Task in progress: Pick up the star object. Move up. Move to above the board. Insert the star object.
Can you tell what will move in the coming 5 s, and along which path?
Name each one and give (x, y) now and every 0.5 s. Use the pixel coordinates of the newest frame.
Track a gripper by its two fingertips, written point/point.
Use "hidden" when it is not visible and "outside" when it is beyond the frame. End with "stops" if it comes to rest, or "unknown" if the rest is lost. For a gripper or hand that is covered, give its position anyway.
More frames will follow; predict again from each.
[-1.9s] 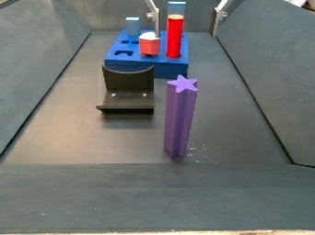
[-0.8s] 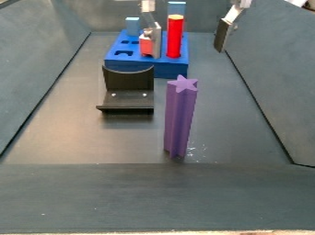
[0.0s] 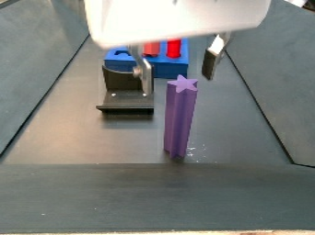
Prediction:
purple star peg: (180, 118) (180, 118) (177, 118) (175, 117) (176, 119) (176, 99) (190, 73) (201, 45) (204, 22) (193, 9) (186, 4)
gripper: (152, 89)/(203, 77) (155, 113)/(200, 98) (168, 113)/(189, 107) (169, 113)/(189, 107) (167, 113)/(187, 107) (167, 94)/(190, 88) (179, 70)/(202, 63) (194, 34)/(218, 29) outside outside outside

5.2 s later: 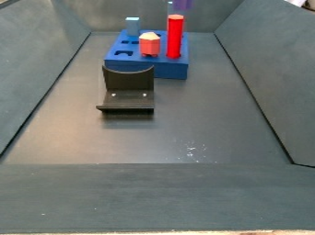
purple star peg: (183, 2) hidden hidden (180, 5) (179, 11) (179, 18) (178, 21) (175, 20) (174, 20) (176, 20) (177, 20)
gripper: outside outside outside outside outside (174, 7)/(187, 7) (174, 8)/(187, 8) (168, 8)/(181, 7) (168, 8)/(181, 7) (171, 8)/(183, 7) (172, 7)/(184, 6)

